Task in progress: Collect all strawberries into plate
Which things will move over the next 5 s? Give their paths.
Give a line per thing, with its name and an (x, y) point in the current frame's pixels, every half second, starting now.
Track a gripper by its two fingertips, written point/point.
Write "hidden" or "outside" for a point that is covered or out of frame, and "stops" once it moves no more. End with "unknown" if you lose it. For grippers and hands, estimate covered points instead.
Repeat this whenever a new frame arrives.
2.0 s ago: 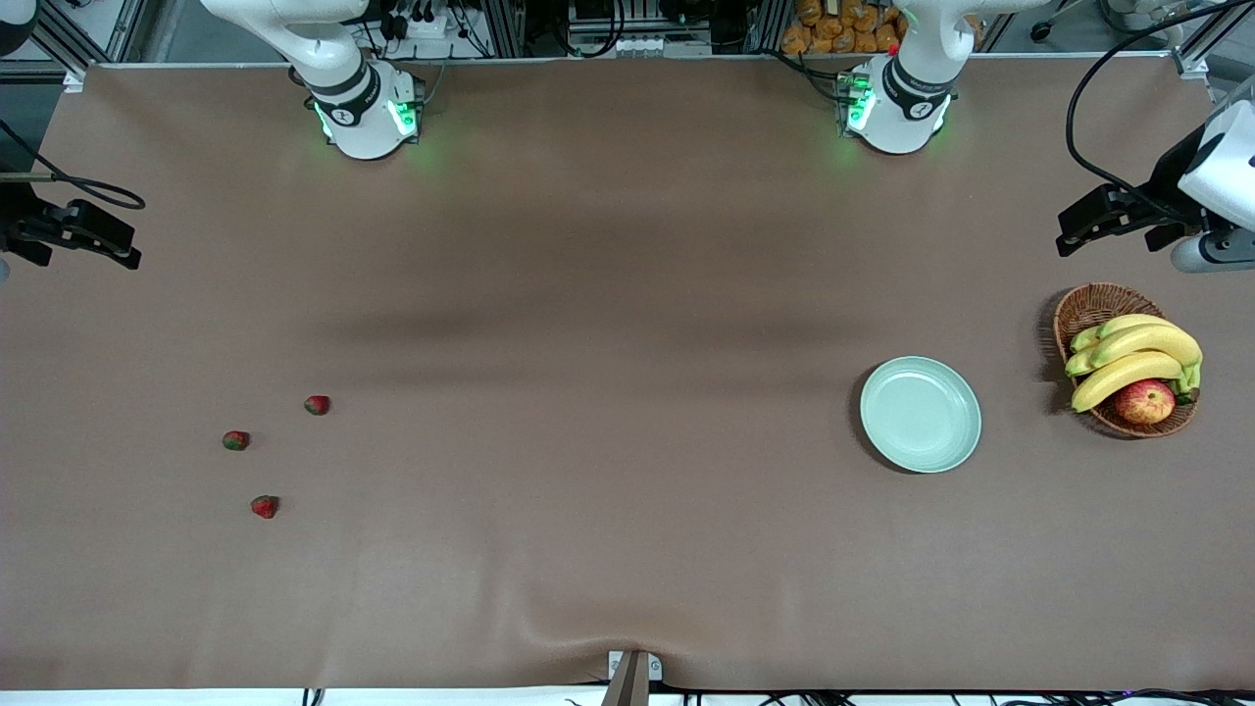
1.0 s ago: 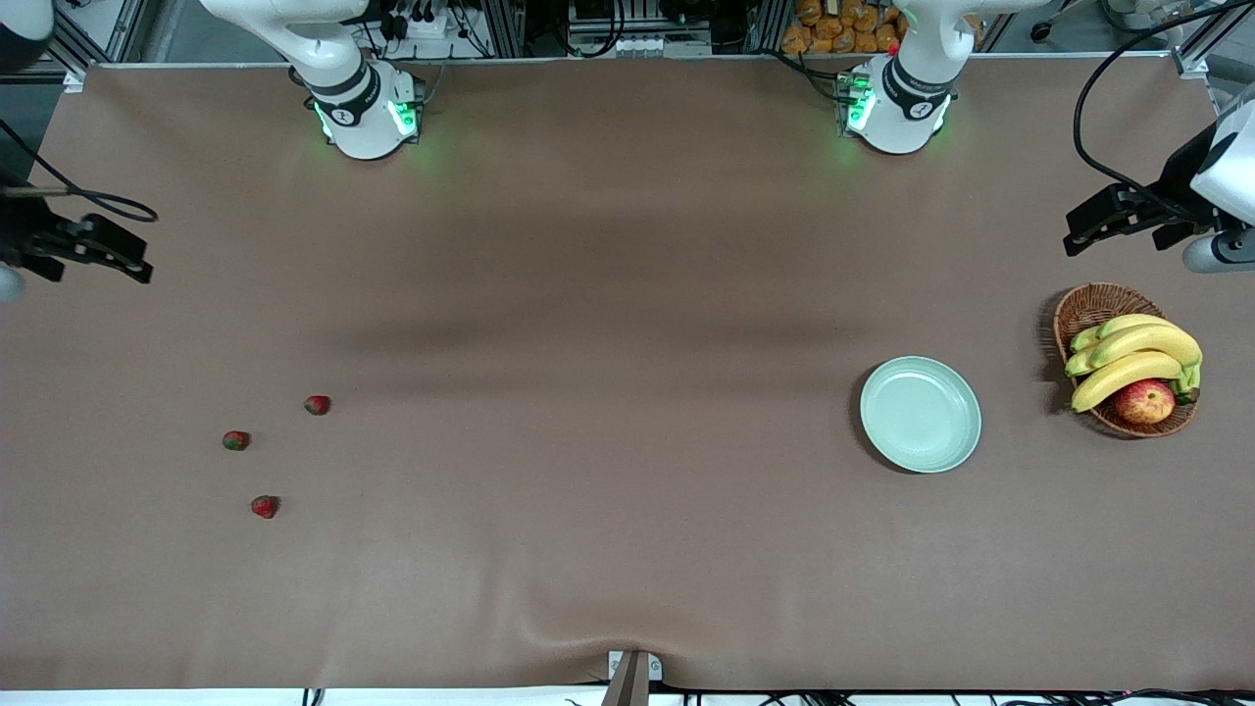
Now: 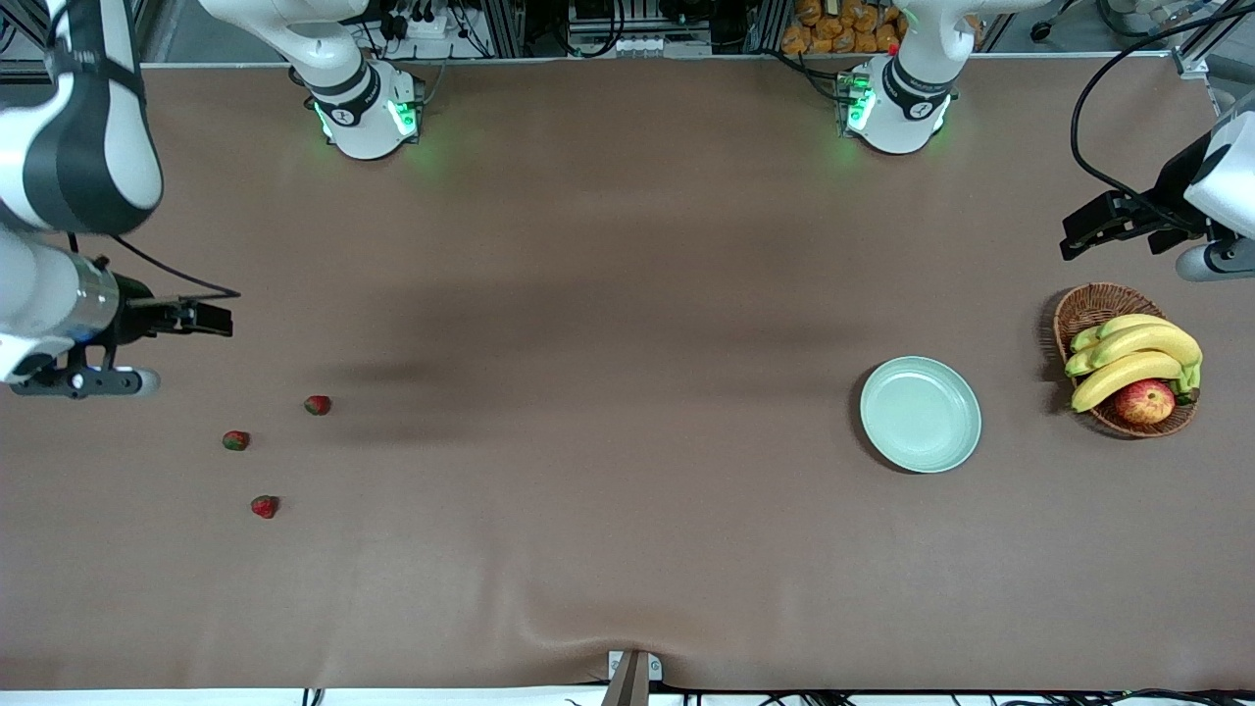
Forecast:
robot's right gripper: (158, 329)/(227, 328) (169, 363)/(230, 364) (251, 404)/(304, 402) (277, 405)/(326, 408) (288, 402)/(336, 407) (295, 403)/(333, 407) (300, 404)/(332, 408) (311, 403)/(327, 405) (327, 399)/(345, 399) (414, 387)/(432, 383) (469, 384)/(487, 380)

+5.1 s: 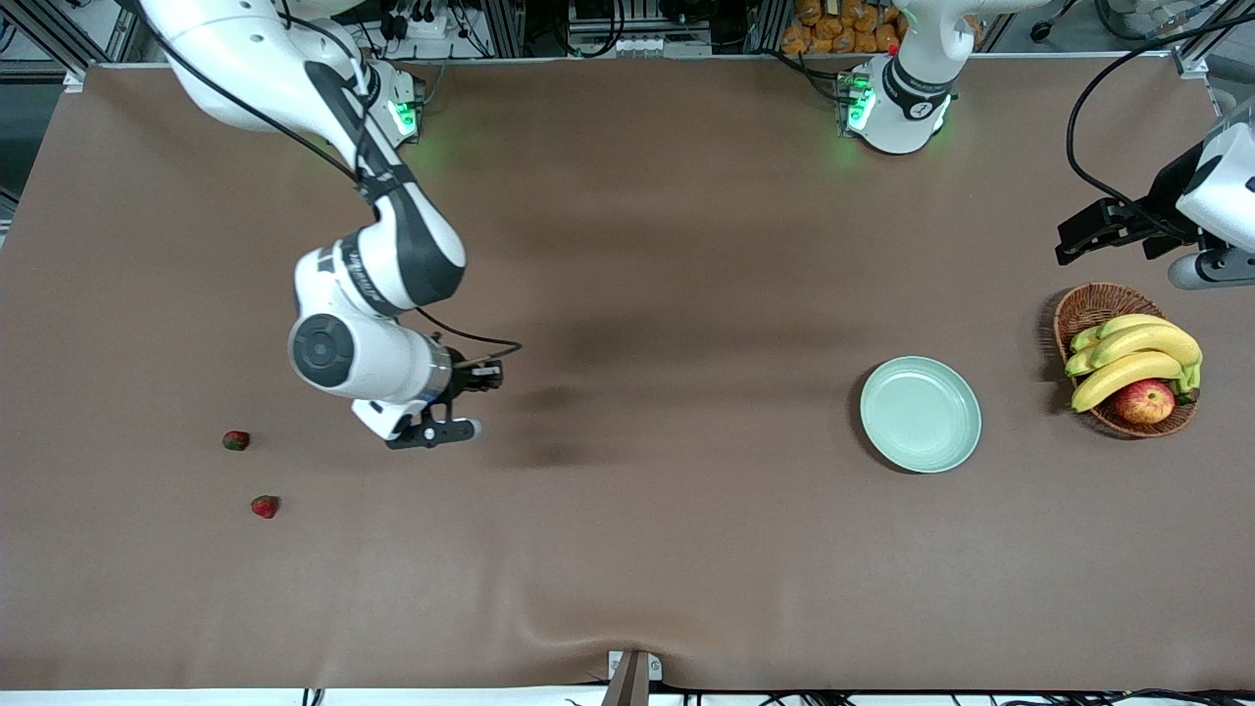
robot's left gripper: (1062, 259)/(1142, 252) (1063, 259)/(1143, 252) (1066, 259)/(1146, 252) (1067, 259)/(1147, 252) (1064, 260)/(1144, 253) (1053, 273)/(1130, 266) (970, 313)/(1042, 310) (792, 363)/(849, 342) (713, 387)/(746, 346) (697, 399)/(717, 355) (698, 393)/(714, 358)
robot's right gripper: (478, 384)/(496, 381) (567, 378)/(585, 379) (650, 367)/(667, 370) (694, 370)/(709, 375) (685, 370)/(723, 380) (650, 395)/(696, 410) (524, 431)/(577, 443) (326, 491)/(386, 488) (224, 540)/(287, 516) (235, 527)/(290, 505) (243, 520)/(295, 501)

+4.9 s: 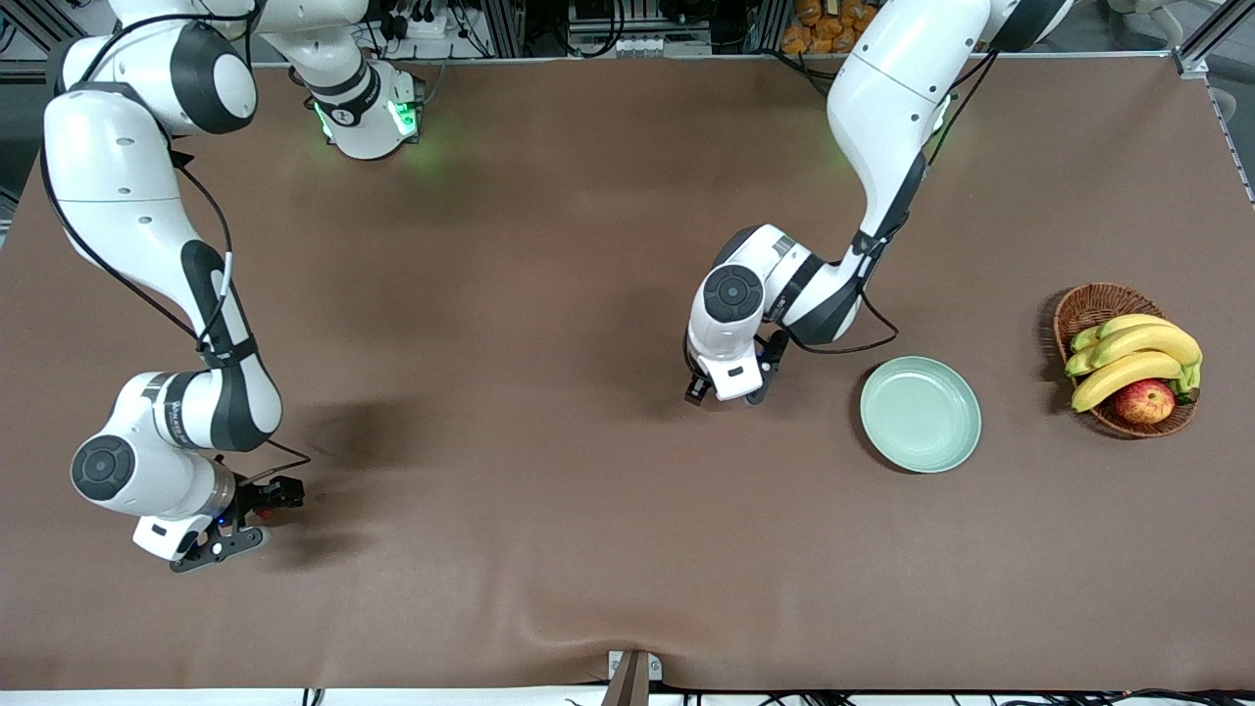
robot's left gripper: (698, 394)/(714, 357) (705, 386)/(712, 370) (749, 406)/(757, 390) (860, 413)/(872, 398) (926, 421)/(939, 408) (918, 429)/(942, 405) (915, 441)/(955, 403) (865, 437)/(909, 400) (836, 425)/(878, 385) (821, 408)/(864, 369) (817, 407)/(859, 368)
robot's right gripper: (243, 520)/(295, 501) (235, 519)/(288, 501) (234, 520)/(287, 502) (234, 521)/(287, 503) (248, 518)/(279, 507) (253, 524)/(271, 518) (308, 529)/(326, 521) (412, 510)/(430, 505) (552, 452)/(570, 450) (658, 391)/(676, 392) (683, 380)/(701, 382)

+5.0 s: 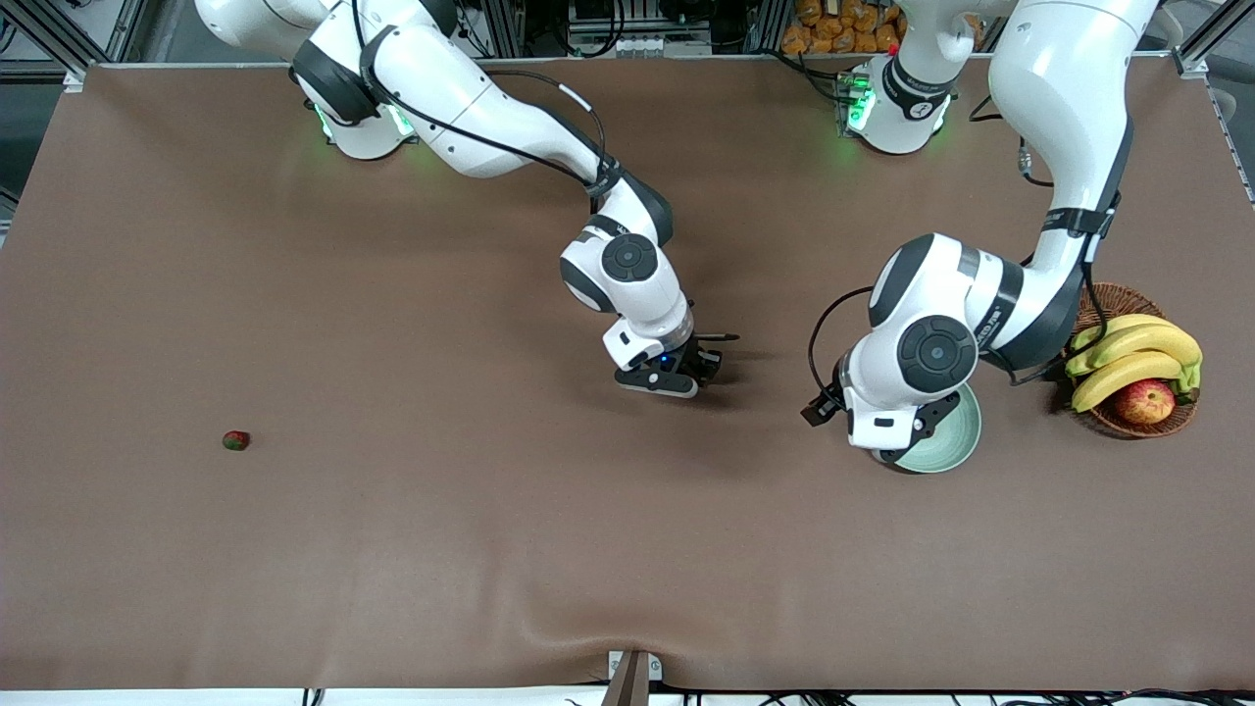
red strawberry: hidden hidden (694, 377) hidden hidden hidden hidden (876, 414) (878, 416) hidden hidden
robot's left gripper: (817, 407)/(859, 368) (787, 414)/(828, 377) (705, 402)/(742, 367) (675, 389)/(706, 361) (687, 383)/(700, 371) (738, 407)/(752, 395) (861, 427)/(877, 416) (872, 418)/(896, 404) (880, 432)/(927, 403) (849, 424)/(902, 398) (825, 421)/(879, 397)
robot's right gripper: (683, 380)/(701, 382) (637, 408)/(686, 419) (537, 455)/(592, 467) (341, 486)/(403, 489) (179, 466)/(242, 465) (197, 446)/(252, 446) (192, 450)/(244, 443) (206, 446)/(256, 436) (214, 440)/(253, 432) (225, 436)/(240, 433) (238, 461)/(254, 456)

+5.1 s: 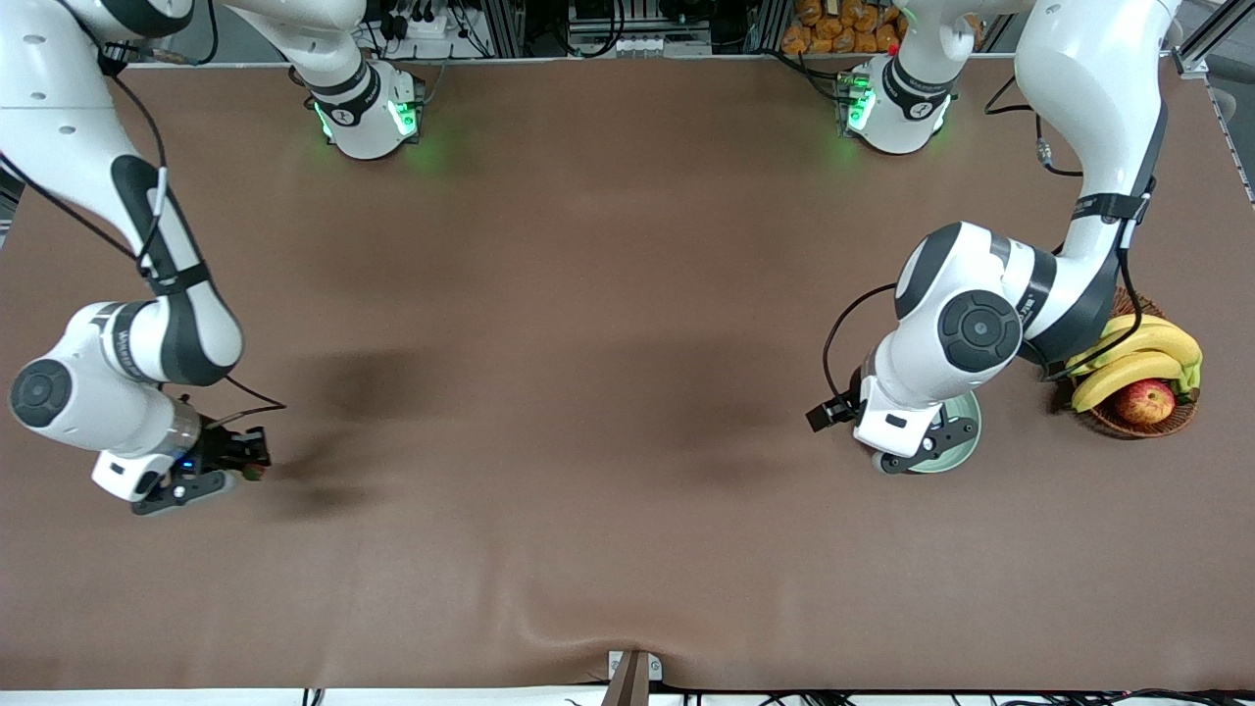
red and green strawberry: hidden hidden (498, 429) hidden hidden hidden hidden (706, 363) hidden hidden hidden
robot's left gripper: (822, 422)/(876, 397) (813, 428)/(868, 404) (817, 430)/(872, 405) (819, 431)/(873, 406) (816, 427)/(869, 402) (806, 421)/(857, 395) (777, 411)/(827, 385) (726, 390)/(774, 365) (690, 372)/(727, 345) (692, 365)/(721, 344) (698, 371)/(721, 355)
robot's right gripper: (248, 466)/(265, 460) (366, 469)/(383, 462) (488, 434)/(505, 430) (602, 384)/(619, 384) (676, 359)/(691, 360) (695, 360)/(709, 363) (674, 373)/(716, 382) (568, 425)/(624, 432) (410, 442)/(476, 435) (262, 409)/(334, 397) (140, 340)/(219, 328)

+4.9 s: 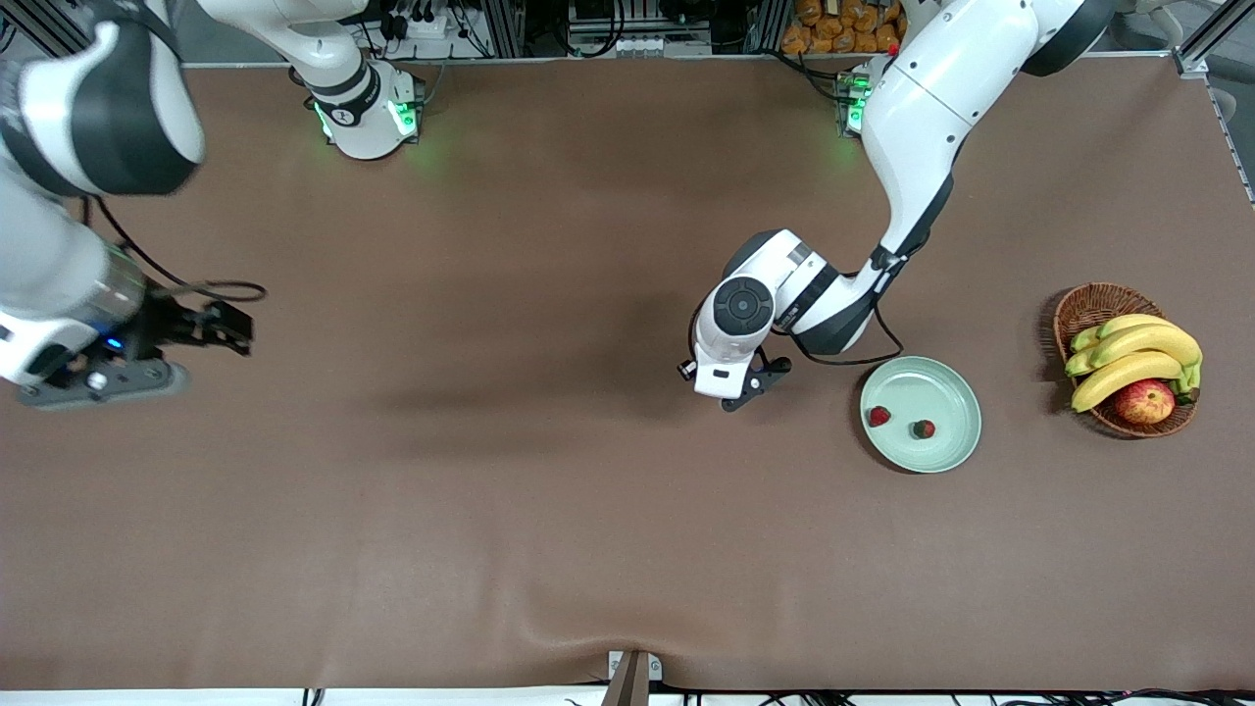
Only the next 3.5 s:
red and green strawberry: hidden hidden hidden (920, 404) (923, 374) (916, 394) stops
robot's left gripper: (698, 369)/(723, 351) (705, 375)/(718, 365) (796, 417)/(810, 405) (915, 415)/(931, 406) (922, 424)/(964, 403) (998, 422)/(1056, 393) (1058, 358)/(1138, 338) (1075, 297)/(1156, 286)
robot's right gripper: (168, 361)/(247, 350) (83, 280)/(166, 270) (55, 254)/(135, 252) (60, 247)/(139, 250) (45, 246)/(124, 250) (29, 246)/(109, 252) (29, 246)/(109, 252) (40, 246)/(121, 251)

